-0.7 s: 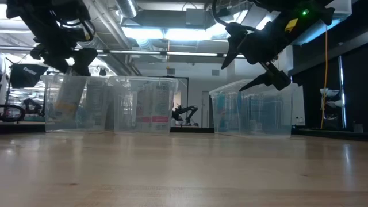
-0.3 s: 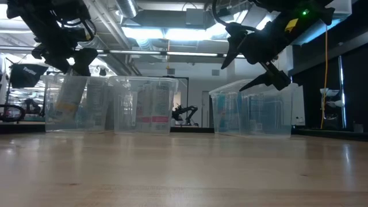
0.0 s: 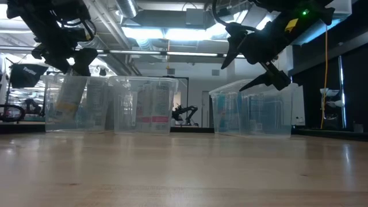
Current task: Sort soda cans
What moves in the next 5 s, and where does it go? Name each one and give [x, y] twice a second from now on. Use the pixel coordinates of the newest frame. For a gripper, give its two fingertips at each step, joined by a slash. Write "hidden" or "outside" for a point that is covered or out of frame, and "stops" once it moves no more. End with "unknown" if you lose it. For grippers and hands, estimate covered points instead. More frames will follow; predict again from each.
silver and yellow soda can: [70, 95] [71, 100] [71, 110] [71, 119] stops
robot's left gripper: [75, 77]/[88, 80] [74, 77]/[89, 80] [76, 73]/[91, 76] [78, 69]/[93, 71] [82, 67]/[95, 69] [112, 58]/[116, 52] [127, 50]/[124, 45] [118, 53]/[118, 52] [113, 54]/[113, 54] [104, 51]/[103, 51] [101, 54]/[101, 54]
robot's right gripper: [240, 90]/[223, 69] [240, 90]/[223, 69] [240, 90]/[223, 69] [240, 90]/[223, 69] [240, 90]/[223, 69] [238, 93]/[221, 72] [231, 74]/[219, 58] [242, 52]/[241, 51] [264, 53]/[264, 51] [276, 58]/[276, 57] [277, 65]/[277, 64]

